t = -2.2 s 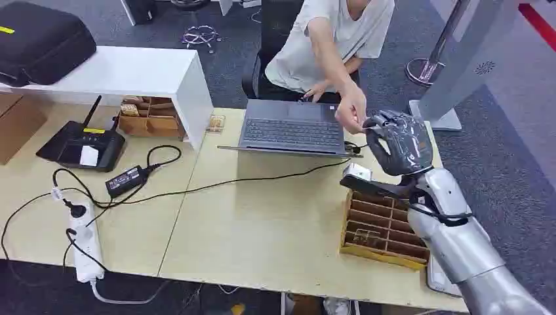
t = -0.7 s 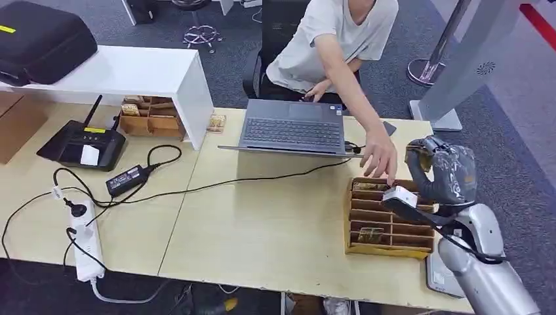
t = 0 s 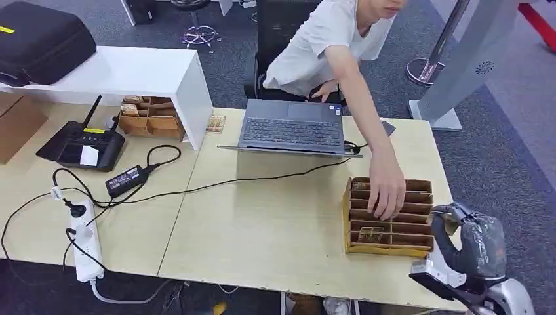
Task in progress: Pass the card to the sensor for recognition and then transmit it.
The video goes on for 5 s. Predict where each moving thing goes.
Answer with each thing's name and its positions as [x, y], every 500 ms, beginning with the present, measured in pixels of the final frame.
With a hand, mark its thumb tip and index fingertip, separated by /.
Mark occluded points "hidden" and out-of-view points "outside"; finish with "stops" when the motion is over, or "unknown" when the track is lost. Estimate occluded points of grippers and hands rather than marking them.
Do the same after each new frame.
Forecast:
clear gold-patterned card: [440, 215] [439, 224] [440, 239] [461, 247] [460, 251] [457, 250] [458, 232] [459, 214] [425, 170] [384, 119] [356, 89]
robot hand: [436, 218]/[433, 210] [435, 226]/[432, 218] [434, 242]/[434, 234] [457, 249]/[456, 242] [456, 255]/[453, 248] [454, 253]/[451, 246] [454, 235]/[452, 228] [455, 218]/[453, 210] [423, 174]/[420, 165] [383, 123]/[379, 114] [356, 93]/[351, 83]
human hand on the left: [370, 211]/[377, 217] [360, 224]/[369, 238] [322, 86]/[311, 98] [227, 115]/[216, 121] [226, 118]/[214, 124] [230, 116]/[219, 123] [252, 114]/[243, 123] [274, 112]/[268, 124] [306, 107]/[301, 119] [339, 101]/[335, 112] [358, 97]/[354, 109]
human hand on the right: [313, 96]/[322, 102] [311, 97]/[321, 101] [301, 90]/[307, 100] [285, 89]/[287, 99] [284, 89]/[286, 99] [286, 90]/[288, 100] [285, 90]/[288, 100] [284, 90]/[287, 100] [286, 90]/[289, 100] [289, 91]/[293, 99] [292, 91]/[296, 99]

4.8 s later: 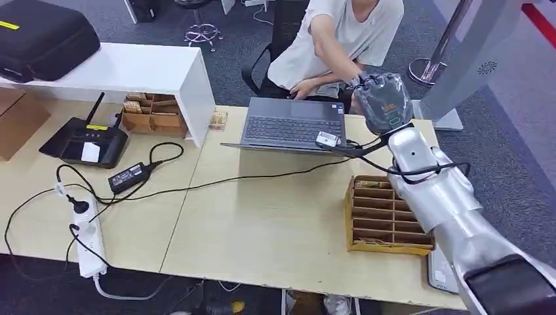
clear gold-patterned card: [359, 89] [351, 90] hidden hidden [218, 118] hidden hidden hidden hidden hidden hidden
robot hand: [359, 93]/[354, 83] [352, 93]/[345, 84] [354, 100]/[346, 59] [355, 125]/[364, 77] [357, 150]/[381, 95] [372, 166]/[393, 111] [397, 175]/[401, 125] [418, 183]/[408, 135] [425, 182]/[411, 133] [428, 192]/[411, 142] [426, 216]/[407, 167]
human hand on the left: [360, 97]/[356, 109] [354, 97]/[352, 110] [349, 71]/[354, 87] [299, 92]/[295, 100] [249, 112]/[237, 114] [227, 121]/[214, 121] [225, 123]/[214, 124] stops

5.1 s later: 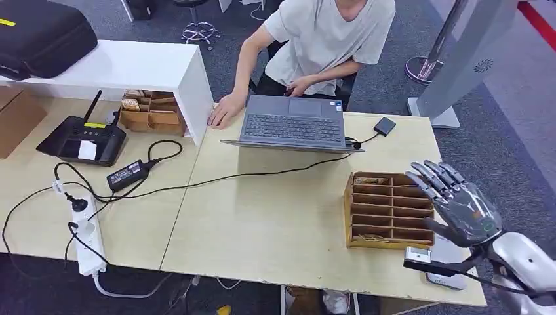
robot hand: [426, 221]/[407, 172] [412, 225]/[397, 178] [415, 210]/[403, 162] [423, 202]/[415, 153] [435, 198]/[429, 150] [444, 197]/[439, 148] [439, 204]/[434, 155] [432, 208]/[426, 159] [418, 209]/[410, 161] [407, 207]/[398, 160] [409, 206]/[400, 159]

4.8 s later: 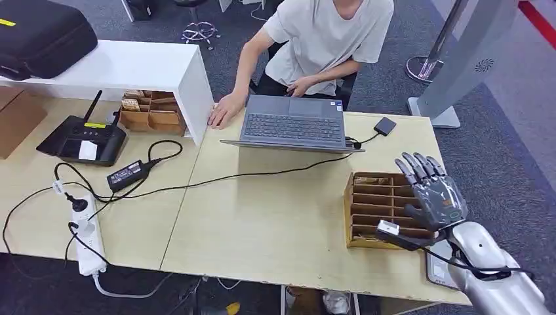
wooden slotted card organizer: [390, 211] [390, 211] [390, 211] [390, 211] [390, 212] [390, 217] [390, 223] stops
clear gold-patterned card: [370, 238] [370, 238] [370, 238] [370, 238] [369, 238] [365, 241] [361, 243] [354, 242] stops
clear gold-patterned card: hidden hidden hidden hidden hidden hidden hidden hidden hidden [219, 111] [251, 105]
robot hand: [407, 207]/[397, 160] [413, 204]/[404, 156] [416, 203]/[406, 155] [413, 204]/[405, 156] [409, 205]/[400, 161] [408, 202]/[403, 171] [407, 199]/[406, 182] [405, 199]/[406, 184] [403, 197]/[405, 182] [409, 167]/[408, 154] [407, 135]/[404, 118]
human hand on the left: [224, 124]/[214, 126] [224, 124]/[214, 126] [224, 124]/[214, 126] [224, 124]/[214, 126] [224, 124]/[214, 126] [224, 124]/[214, 126] [224, 124]/[214, 126] [224, 124]/[214, 126] [225, 123]/[214, 126] [229, 119]/[218, 121] [260, 108]/[251, 113]

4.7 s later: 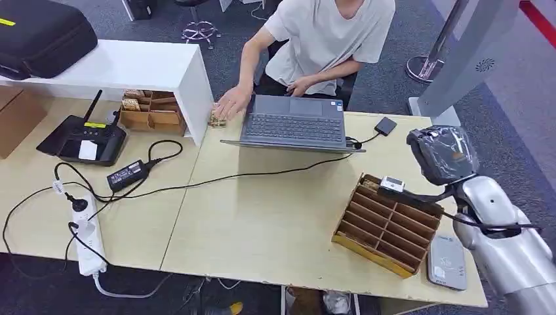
clear gold-patterned card: [219, 111] [272, 101] [325, 91] [338, 87] [220, 103] [218, 110] [226, 111] [276, 90] [304, 87] [313, 82] [318, 75]
robot hand: [414, 148]/[410, 137] [403, 126]/[399, 105] [392, 104]/[388, 73] [383, 87]/[380, 45] [381, 90]/[380, 33] outside outside outside outside outside outside
human hand on the left: [231, 117]/[220, 118] [279, 102]/[272, 109] [326, 87]/[324, 100] [337, 79]/[336, 95] [227, 94]/[219, 103] [226, 105]/[217, 112] [233, 109]/[225, 116] [273, 89]/[271, 98] [301, 87]/[301, 100] [310, 83]/[309, 94] [315, 77]/[313, 86]

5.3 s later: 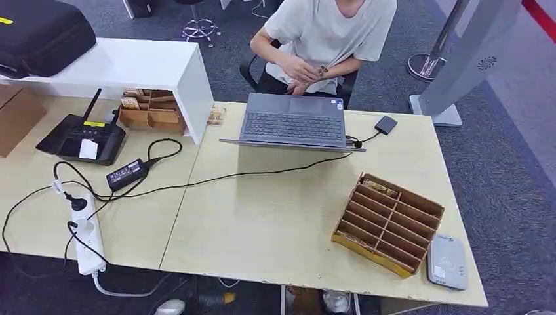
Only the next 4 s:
wooden slotted card organizer: [387, 224] [387, 224] [387, 224] [387, 224] [387, 224] [387, 224] [387, 223] [381, 223] [373, 222]
clear gold-patterned card: [216, 116] [216, 116] [216, 116] [216, 116] [216, 116] [216, 116] [215, 116] [210, 117] [202, 120]
clear gold-patterned card: [354, 238] [354, 238] [354, 238] [354, 238] [354, 238] [354, 238] [353, 238] [346, 237] [339, 237]
clear gold-patterned card: [321, 71] [326, 70] [327, 79] [317, 83] [313, 90] [313, 92] [312, 92] [305, 93] [297, 94]
human hand on the left: [318, 73]/[315, 81] [323, 70]/[325, 77] [324, 78]/[323, 85] [314, 84]/[308, 93] [309, 92]/[301, 103] [308, 93]/[299, 104] [307, 93]/[298, 105] [301, 94]/[293, 106] [294, 94]/[287, 106]
human hand on the right: [288, 87]/[293, 96] [288, 86]/[292, 96] [278, 88]/[282, 94] [280, 89]/[285, 95] [281, 91]/[287, 96] [281, 91]/[288, 96] [281, 92]/[287, 96] [275, 92]/[281, 97] [268, 93]/[275, 97]

